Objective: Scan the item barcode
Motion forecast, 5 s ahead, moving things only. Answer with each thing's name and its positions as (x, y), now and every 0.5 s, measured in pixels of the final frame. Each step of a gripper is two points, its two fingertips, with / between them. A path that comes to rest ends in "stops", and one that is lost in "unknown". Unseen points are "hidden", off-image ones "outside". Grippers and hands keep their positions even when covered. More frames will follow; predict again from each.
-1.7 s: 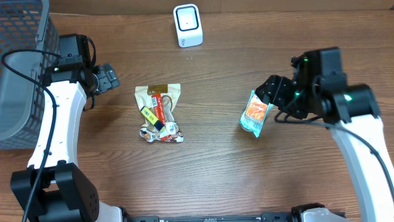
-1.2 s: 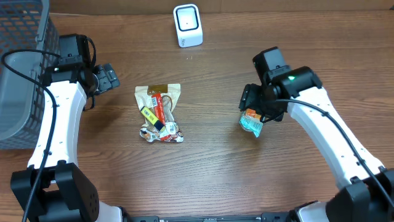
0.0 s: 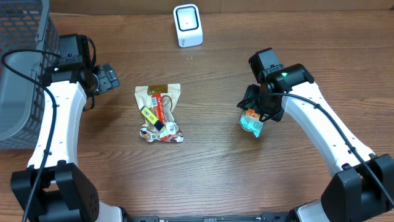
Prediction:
small orange packet: (255, 109) (250, 106) (239, 104) (205, 107) (178, 111) (177, 118) stops
robot's right gripper: (247, 107)/(267, 113) (251, 109)/(263, 112) (231, 100)/(241, 103) (190, 105)/(199, 105) (173, 114)/(181, 114) (173, 120)/(180, 120) (170, 122)/(184, 122) (168, 121)/(187, 122) (170, 118)/(192, 117) (185, 102)/(214, 99) (239, 96)/(271, 105)

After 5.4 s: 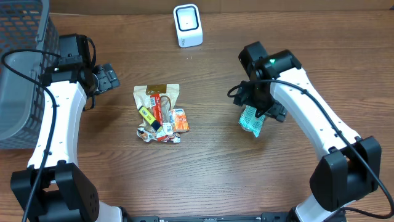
teal wipes pack: (256, 113) (252, 110) (248, 106) (232, 104) (217, 110) (209, 119) (209, 125) (209, 125) (209, 125) hidden hidden
robot's right gripper: (244, 106)/(274, 116) (244, 113)/(267, 121) (245, 111)/(262, 117) (223, 106)/(238, 108) (203, 114)/(218, 110) (201, 114)/(219, 109) (204, 116)/(215, 114) (201, 123)/(201, 123) (194, 128)/(194, 128) (196, 137)/(196, 137) (200, 139)/(200, 139)

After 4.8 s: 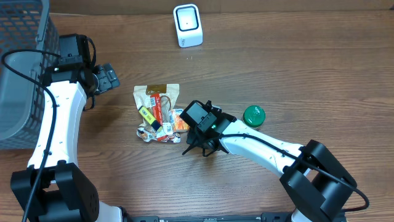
jar with green lid: (252, 119) (252, 119) (253, 119) (253, 119) (254, 120) (255, 120) (258, 120) (260, 119) stops
robot's right gripper: (199, 140)/(199, 140) (206, 140)/(206, 140) (219, 135)/(222, 135) (221, 121)/(229, 123) (228, 122)/(237, 124) (218, 117)/(234, 121) (218, 123)/(234, 127) (217, 122)/(232, 127) (219, 120)/(233, 125) (220, 119)/(230, 123) (221, 122)/(229, 125)

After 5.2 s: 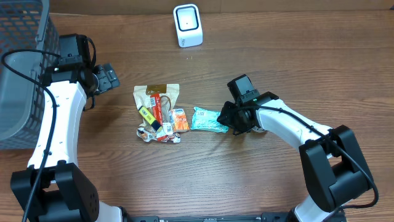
teal wipes pack: (210, 120) (210, 120) (209, 124) (206, 111) (203, 116) (207, 118) (209, 119) (209, 119) (217, 125) (220, 96) (223, 66)
robot's right gripper: (221, 122)/(229, 125) (223, 123)/(227, 125) (222, 123)/(222, 123) (220, 108)/(220, 108) (216, 111)/(216, 111) (218, 115)/(218, 115) (225, 113)/(225, 113) (225, 113)/(225, 113) (233, 119)/(233, 119) (234, 117)/(234, 117) (232, 103)/(232, 103)

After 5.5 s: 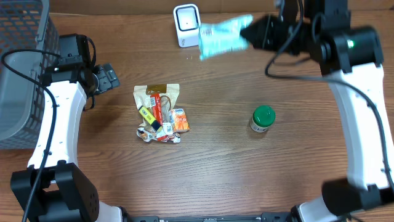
teal wipes pack: (225, 37) (204, 19) hidden (199, 6) (194, 12) (192, 20) hidden (271, 52) (279, 86) (278, 104) (278, 107)
robot's right gripper: (241, 30)/(241, 30) (213, 13)/(213, 13) (204, 8)/(204, 8) (202, 2)/(202, 2) (197, 16)/(197, 16) (189, 25)/(189, 25) (202, 8)/(202, 8) (284, 29)/(284, 29) (291, 82)/(291, 82) (292, 101)/(294, 102) (285, 102)/(298, 109)

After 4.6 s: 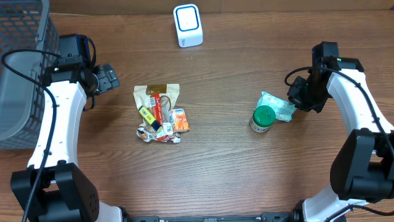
jar with green lid: (262, 119) (262, 119) (257, 121) (252, 124) (247, 126) (247, 126) (247, 126) (247, 126) (246, 125) (234, 120) (224, 117)
robot's right gripper: (291, 103)/(295, 105) (282, 102)/(296, 111) (267, 112)/(281, 120) (243, 111)/(258, 115) (242, 105)/(268, 110) (234, 120)/(263, 119) (237, 119)/(266, 118) (235, 126)/(261, 124) (236, 127)/(258, 125) (226, 120)/(245, 119) (217, 116)/(236, 115)

